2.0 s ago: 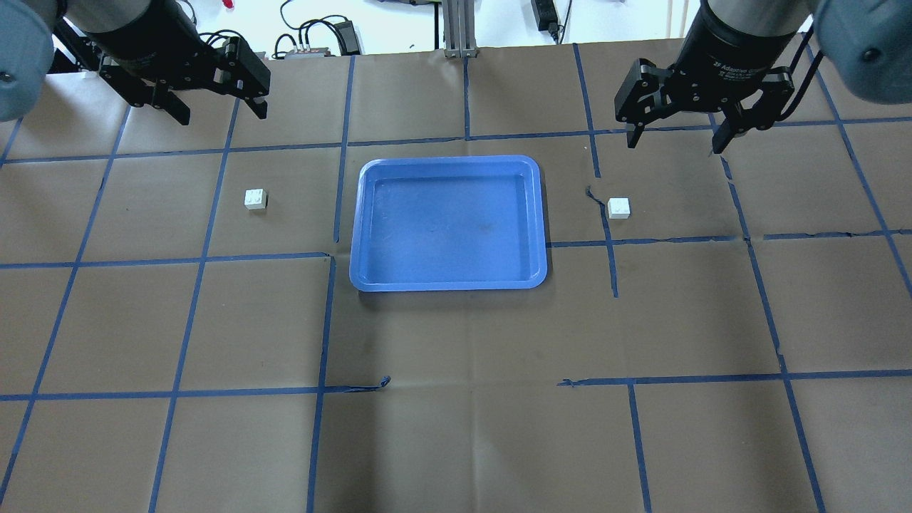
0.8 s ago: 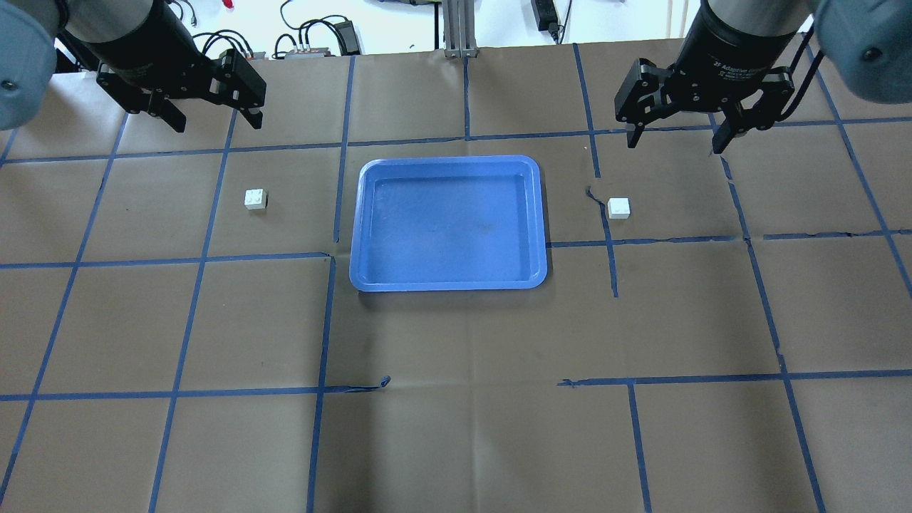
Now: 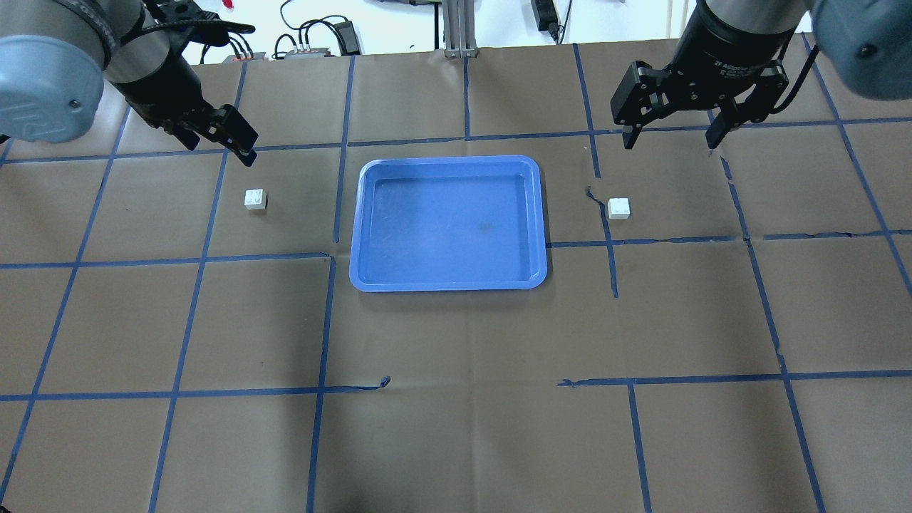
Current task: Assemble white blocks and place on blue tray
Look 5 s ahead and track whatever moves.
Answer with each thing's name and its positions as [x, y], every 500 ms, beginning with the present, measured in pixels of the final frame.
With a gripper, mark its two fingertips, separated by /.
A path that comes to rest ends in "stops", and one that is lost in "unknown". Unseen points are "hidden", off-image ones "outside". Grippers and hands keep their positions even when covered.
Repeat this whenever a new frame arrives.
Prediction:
white block: [255, 200] [255, 200] [255, 200] [255, 200] [255, 200] [255, 200] [255, 200] [279, 190] [354, 183] [424, 215] [438, 222]
robot's left gripper: [198, 147]/[250, 161] [214, 145]/[244, 175] [216, 163]/[222, 201] [229, 177]/[225, 216] [248, 177]/[246, 217] [255, 177]/[254, 215] [257, 197]/[256, 213] [264, 188]/[263, 204] [354, 178]/[355, 194] [424, 212]/[425, 228] [439, 220]/[439, 236]
robot's right gripper: [629, 143]/[705, 143] [639, 152]/[702, 126] [676, 149]/[709, 99] [737, 134]/[734, 75] [709, 154]/[695, 104] [662, 176]/[646, 133] [640, 192]/[627, 152] [630, 211]/[621, 170] [631, 223]/[625, 181] stops

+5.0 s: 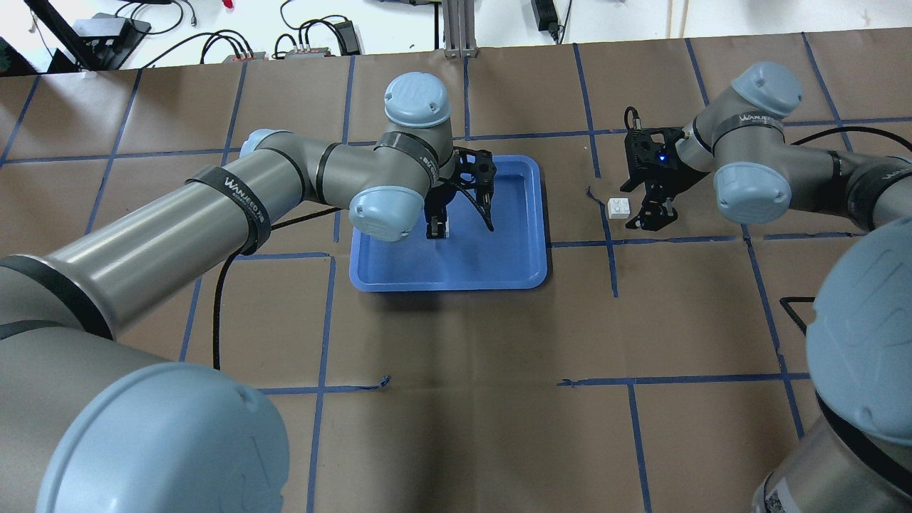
white block: [618, 208] [618, 208] [620, 201] [627, 181] [619, 169] [573, 178] [529, 186] [487, 195] [469, 199] stops
robot's left gripper: [440, 219]/[440, 235] [442, 216]/[443, 232] [440, 203]/[442, 241] [430, 192]/[433, 235] [392, 158]/[399, 203] [350, 131]/[375, 178] [318, 132]/[372, 164] [271, 128]/[340, 139] [208, 134]/[282, 139] [194, 140]/[269, 143] [194, 139]/[268, 142]
robot's right gripper: [631, 226]/[626, 190] [628, 220]/[624, 196] [627, 214]/[625, 198] [636, 186]/[634, 169] [640, 177]/[637, 159] [591, 189]/[589, 172] [515, 199]/[516, 181] [480, 208]/[482, 191] [473, 200]/[475, 183] [474, 205]/[475, 189] [473, 211]/[475, 195]

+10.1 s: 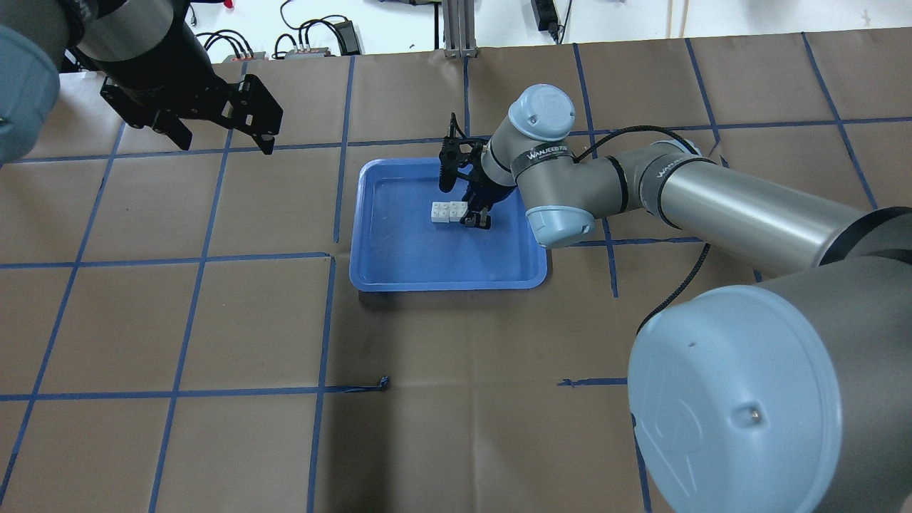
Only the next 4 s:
robot's right gripper: [465, 221]/[467, 201] [465, 230]/[468, 189] [469, 228]/[473, 185] [500, 219]/[505, 176] [566, 199]/[583, 156] [616, 174]/[663, 144] [660, 157]/[733, 151] [633, 139]/[710, 149] [633, 131]/[711, 139]

